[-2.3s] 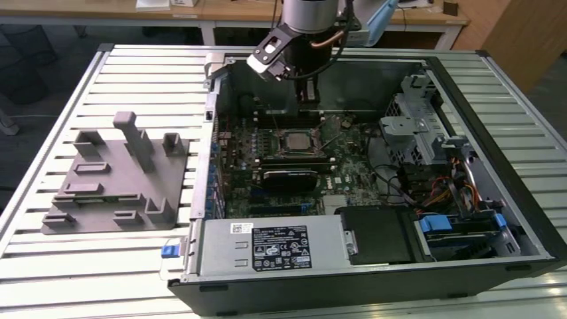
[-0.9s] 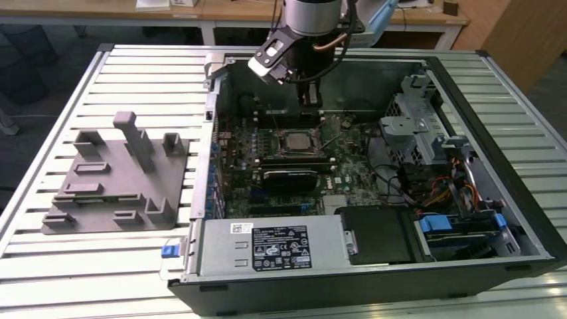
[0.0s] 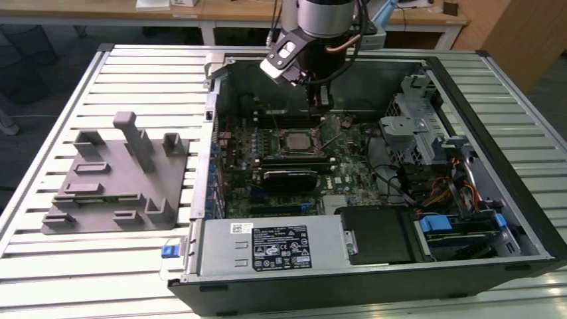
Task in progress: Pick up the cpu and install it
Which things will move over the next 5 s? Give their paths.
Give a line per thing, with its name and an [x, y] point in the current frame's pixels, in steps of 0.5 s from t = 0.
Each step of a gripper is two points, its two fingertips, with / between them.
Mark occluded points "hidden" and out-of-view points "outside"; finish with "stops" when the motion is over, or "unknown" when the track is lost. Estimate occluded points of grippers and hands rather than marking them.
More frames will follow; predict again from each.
gripper: [313, 126]/[313, 126] [313, 127]/[313, 127] [316, 128]/[316, 127] [319, 128]/[319, 127] [322, 128]/[322, 127] [323, 128]/[323, 127] [326, 128]/[326, 128] [330, 128]/[330, 128] [331, 126]/[331, 126] [334, 126]/[334, 126] [338, 125]/[338, 125]

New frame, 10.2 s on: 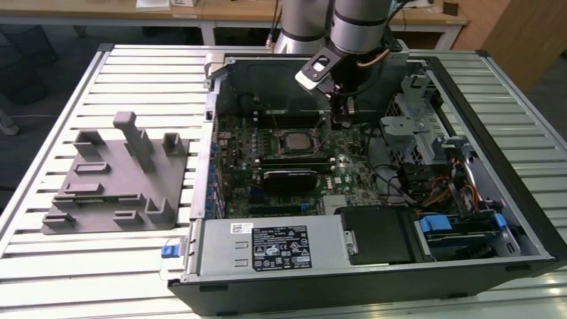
metal CPU socket load plate: [323, 130] [322, 130] [322, 129] [321, 129] [319, 129] [318, 129] [316, 128] [313, 128] [305, 132] [300, 136] [299, 137]
gripper: [334, 132]/[334, 132] [332, 132]/[332, 132] [331, 132]/[331, 132] [330, 133]/[330, 132] [329, 133]/[329, 133] [327, 133]/[327, 133] [325, 133]/[325, 133] [323, 134]/[323, 133] [320, 134]/[320, 134] [314, 134]/[314, 134] [307, 136]/[307, 135]

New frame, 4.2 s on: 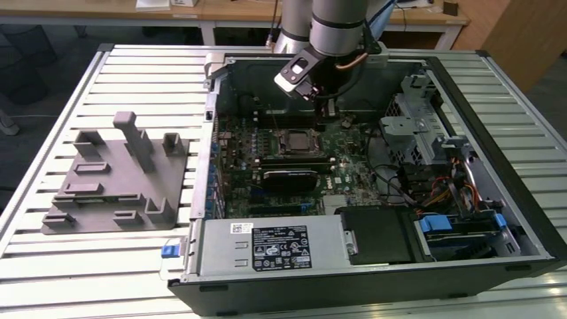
gripper: [318, 134]/[318, 134] [312, 135]/[312, 135] [304, 136]/[303, 136] [301, 137]/[301, 136] [299, 137]/[299, 137] [293, 139]/[293, 138] [290, 141]/[290, 140] [289, 142]/[289, 142] stops

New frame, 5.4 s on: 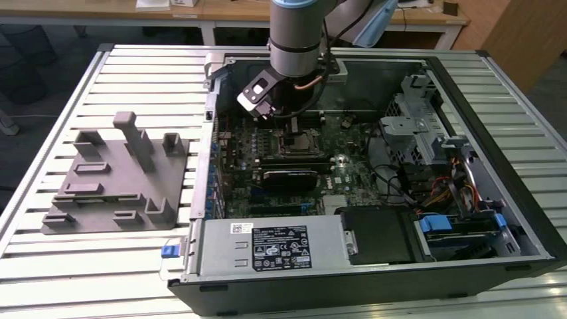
gripper: [288, 146]/[288, 146] [289, 147]/[289, 146] [290, 146]/[290, 146] [290, 143]/[290, 143] [291, 139]/[291, 139] [295, 139]/[295, 139] [298, 139]/[298, 139] stops

